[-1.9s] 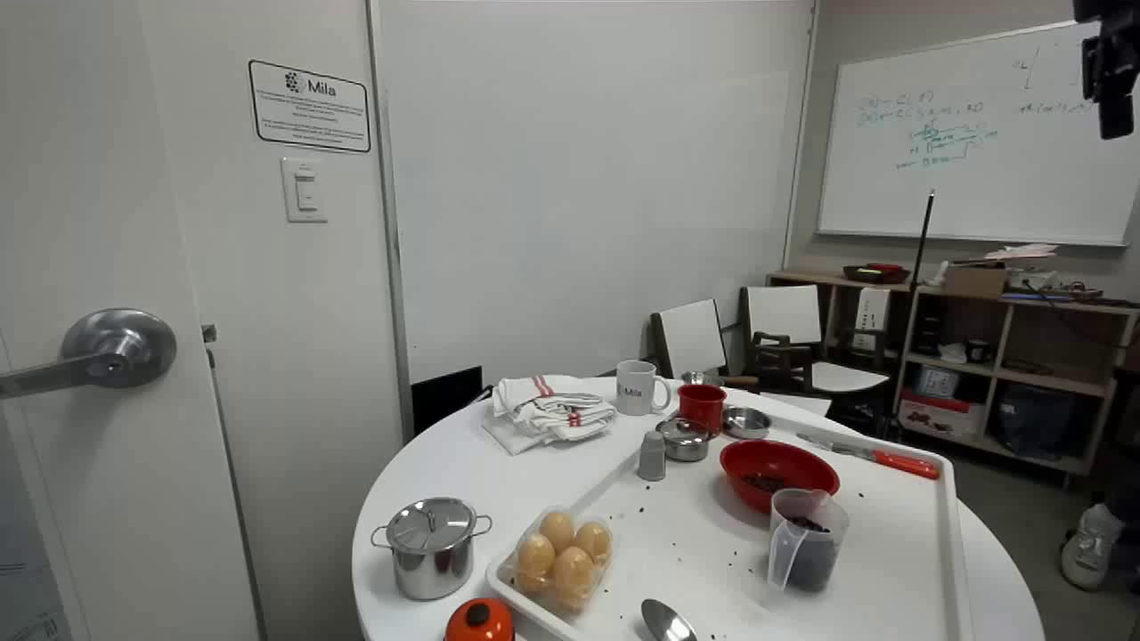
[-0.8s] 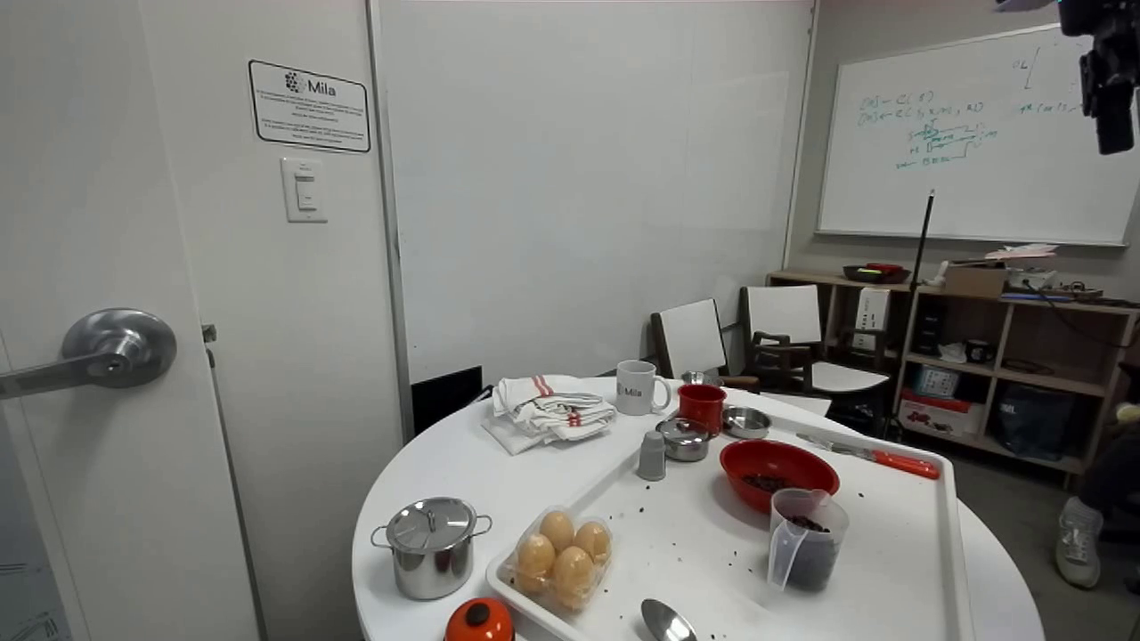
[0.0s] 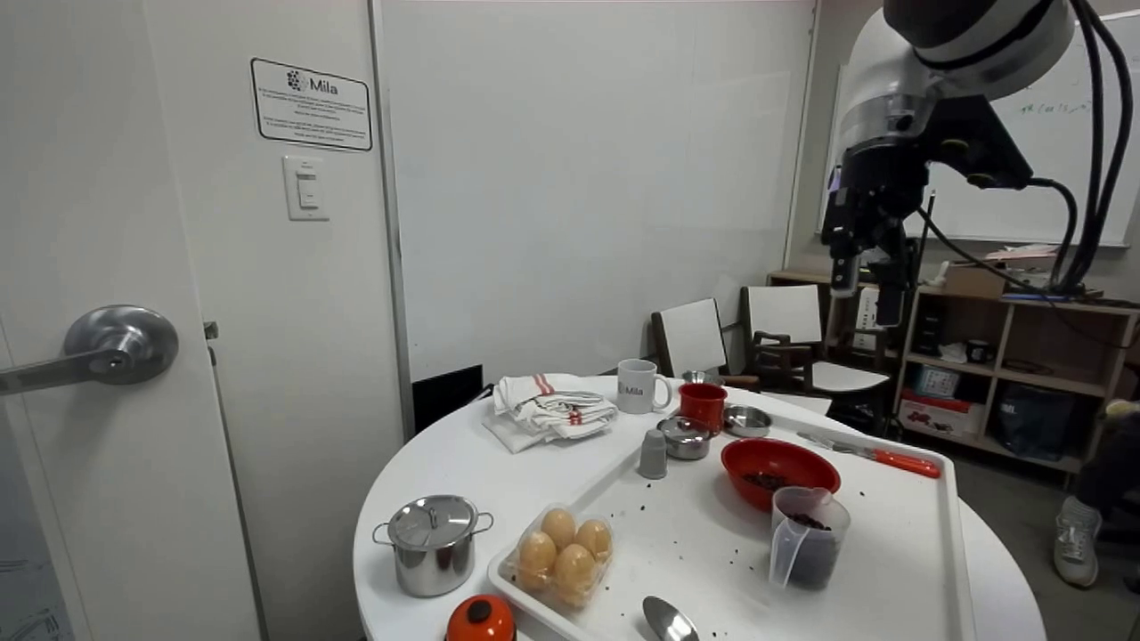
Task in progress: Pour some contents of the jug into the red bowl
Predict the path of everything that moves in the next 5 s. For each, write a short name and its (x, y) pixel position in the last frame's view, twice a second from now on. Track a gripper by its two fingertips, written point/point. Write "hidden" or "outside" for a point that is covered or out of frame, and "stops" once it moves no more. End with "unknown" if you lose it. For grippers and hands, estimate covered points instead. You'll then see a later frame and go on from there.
gripper: (887, 327)/(845, 302) (888, 312)/(842, 286) (863, 331)/(791, 305) (798, 399)/(718, 365) (790, 471)/(718, 436) (789, 483)/(718, 448) (806, 498)/(729, 464) (821, 538)/(742, 501) (809, 563)/(762, 541) (791, 564)/(780, 559) (799, 568)/(772, 556)

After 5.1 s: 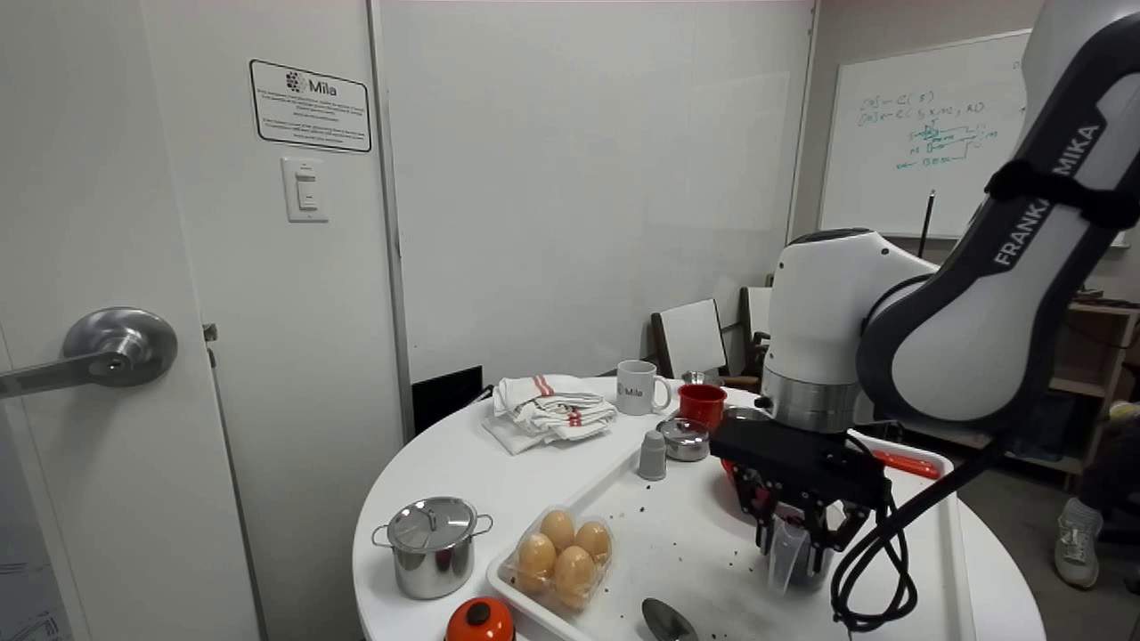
clear plastic jug with dark contents: (803, 545) (801, 545) (798, 540) (783, 507) (759, 452) (759, 405) (766, 416) (766, 446) (773, 436) (781, 406) (786, 397)
gripper: (806, 570)/(766, 552) (820, 562)/(744, 529) (794, 555)/(758, 539) (780, 534)/(758, 524) (749, 459)/(729, 449) (748, 391)/(730, 383) (762, 396)/(744, 390) (769, 428)/(748, 423) (786, 409)/(765, 404) (802, 374)/(780, 369) (806, 364)/(783, 359)

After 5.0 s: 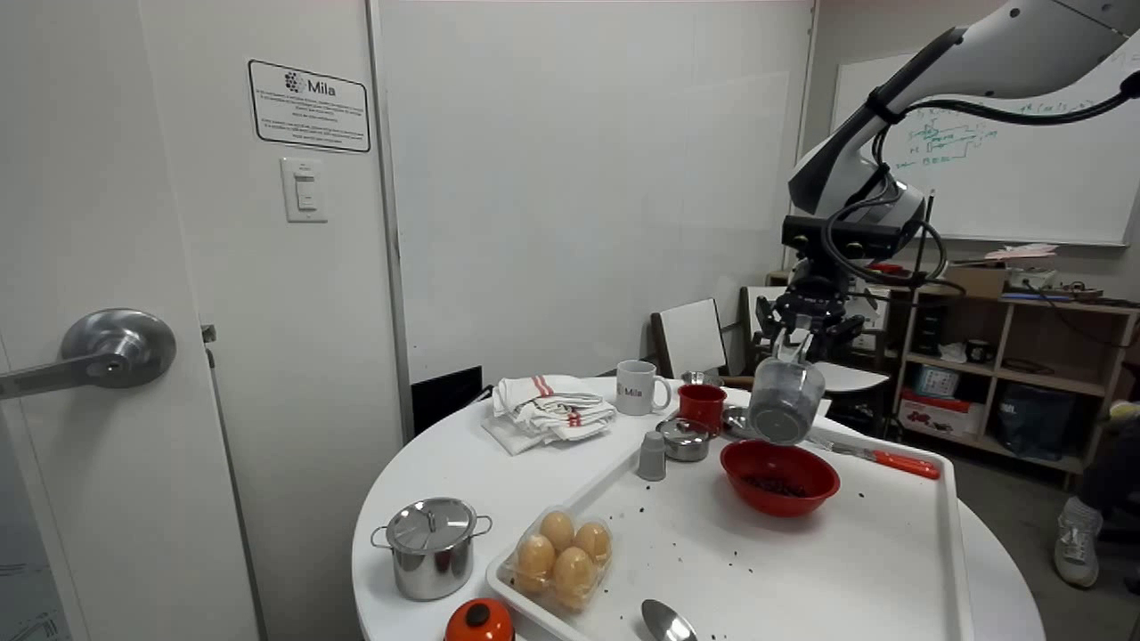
clear plastic jug with dark contents: (786, 397) (801, 399) (784, 388) (785, 377) (781, 378) (772, 384) (762, 390) (758, 409) (753, 427) (737, 422) (725, 450)
gripper: (806, 364)/(783, 359) (820, 362)/(796, 359) (796, 353)/(775, 350) (800, 342)/(778, 340) (807, 323)/(786, 322) (802, 324)/(781, 325) (772, 353)/(752, 353) (752, 385)/(733, 384) (759, 401)/(739, 399) (751, 391)/(727, 387) (725, 447)/(704, 438)

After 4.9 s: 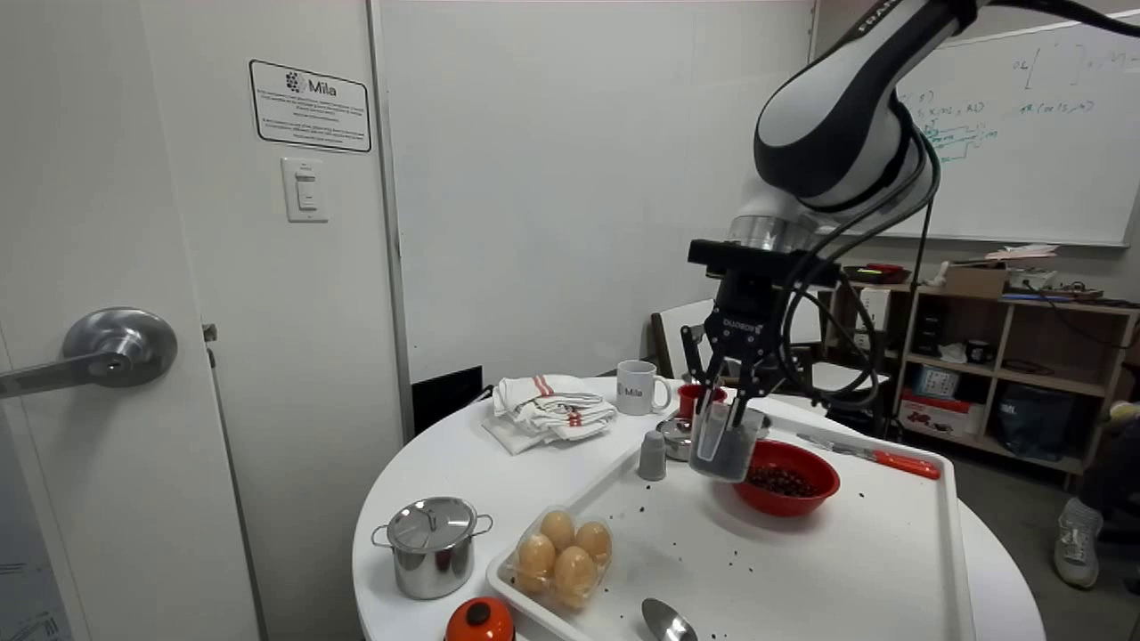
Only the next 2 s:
clear plastic jug with dark contents: (725, 442) (728, 474) (745, 502) (752, 514) (752, 515)
gripper: (727, 430)/(705, 423) (725, 478)/(704, 469) (747, 519)/(725, 509) (779, 526)/(718, 504) (828, 467)/(745, 453)

